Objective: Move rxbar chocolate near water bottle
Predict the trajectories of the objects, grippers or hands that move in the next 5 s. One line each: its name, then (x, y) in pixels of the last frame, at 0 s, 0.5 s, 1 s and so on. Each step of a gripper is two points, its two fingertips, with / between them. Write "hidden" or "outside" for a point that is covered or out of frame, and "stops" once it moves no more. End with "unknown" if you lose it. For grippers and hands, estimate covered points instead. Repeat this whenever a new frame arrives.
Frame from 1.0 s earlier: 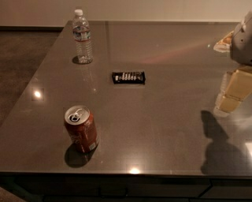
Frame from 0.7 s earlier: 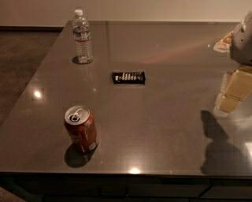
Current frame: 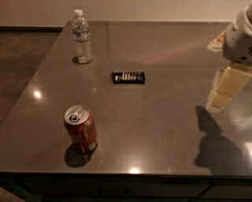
robot gripper: (212, 109)/(209, 47) (186, 96)/(186, 45) (170, 90)/(172, 45) (156, 87)/(160, 47) (144, 87)/(150, 50) (135, 89)/(141, 54) (130, 90)/(135, 57) (127, 91)/(131, 59) (125, 92)/(128, 62) (124, 87)/(126, 70) (124, 84)/(126, 75)

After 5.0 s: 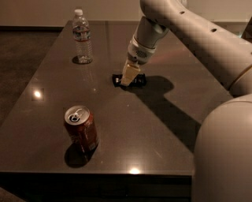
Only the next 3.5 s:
black rxbar chocolate bar: (129, 80) (130, 80) (131, 80) (130, 72) (129, 65) (124, 65) (118, 74) (118, 74)
robot gripper: (124, 84)/(126, 75) (125, 83)/(126, 75) (126, 82)/(127, 74) (125, 74)/(126, 67) (124, 67)/(124, 60) (119, 60)/(120, 55) (113, 53)/(112, 50) (113, 53)/(112, 51)

